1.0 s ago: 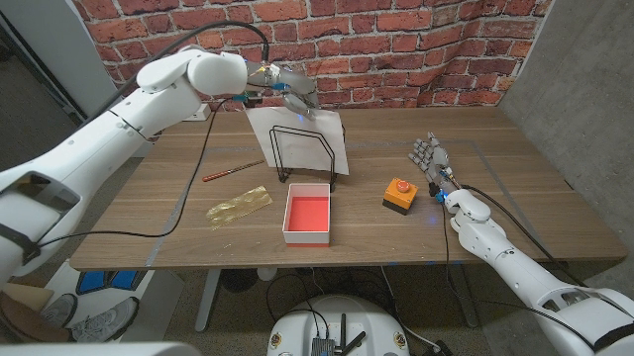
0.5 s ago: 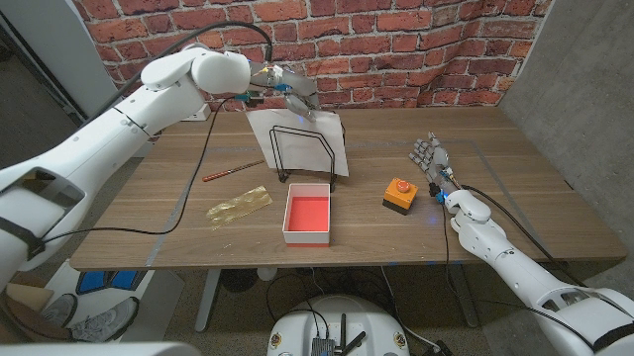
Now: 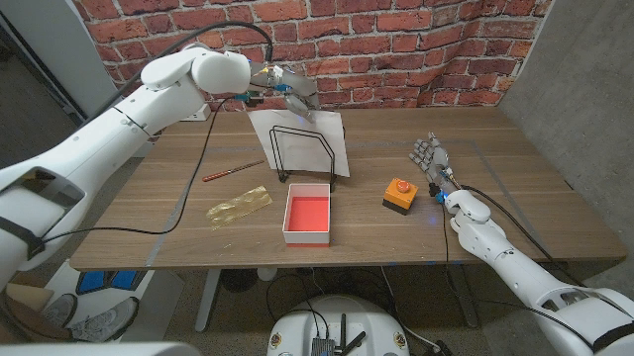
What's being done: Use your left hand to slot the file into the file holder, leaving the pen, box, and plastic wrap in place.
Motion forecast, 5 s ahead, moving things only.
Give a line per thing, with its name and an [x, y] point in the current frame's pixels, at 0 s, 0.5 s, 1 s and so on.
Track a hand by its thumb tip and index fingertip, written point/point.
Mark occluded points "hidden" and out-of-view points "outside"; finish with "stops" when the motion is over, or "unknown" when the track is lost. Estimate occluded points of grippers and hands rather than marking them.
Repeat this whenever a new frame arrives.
left robot hand: [314, 122]/[318, 117] [313, 123]/[320, 119] [312, 124]/[321, 121] [310, 126]/[322, 120] [308, 127]/[321, 116] [309, 124]/[319, 110] [309, 118]/[316, 104] [307, 106]/[313, 91] [301, 97]/[305, 80] [294, 89]/[294, 73] [284, 85]/[281, 70]
right robot hand: [431, 133]/[418, 140] [431, 133]/[418, 141] [431, 133]/[419, 141] [431, 134]/[419, 141] [431, 134]/[419, 141] [430, 134]/[419, 141] [430, 133]/[419, 140] [430, 131]/[418, 138] [429, 128]/[418, 135] [428, 124]/[417, 130] [427, 121]/[416, 127]

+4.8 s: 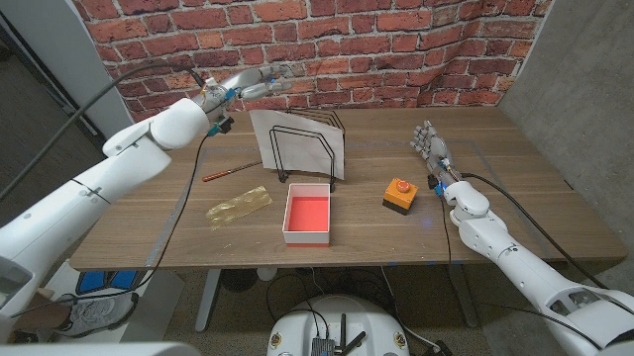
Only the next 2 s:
left robot hand: [289, 85]/[287, 68] [276, 86]/[272, 71] [263, 86]/[256, 75] [254, 94]/[249, 86] [251, 105]/[246, 100]

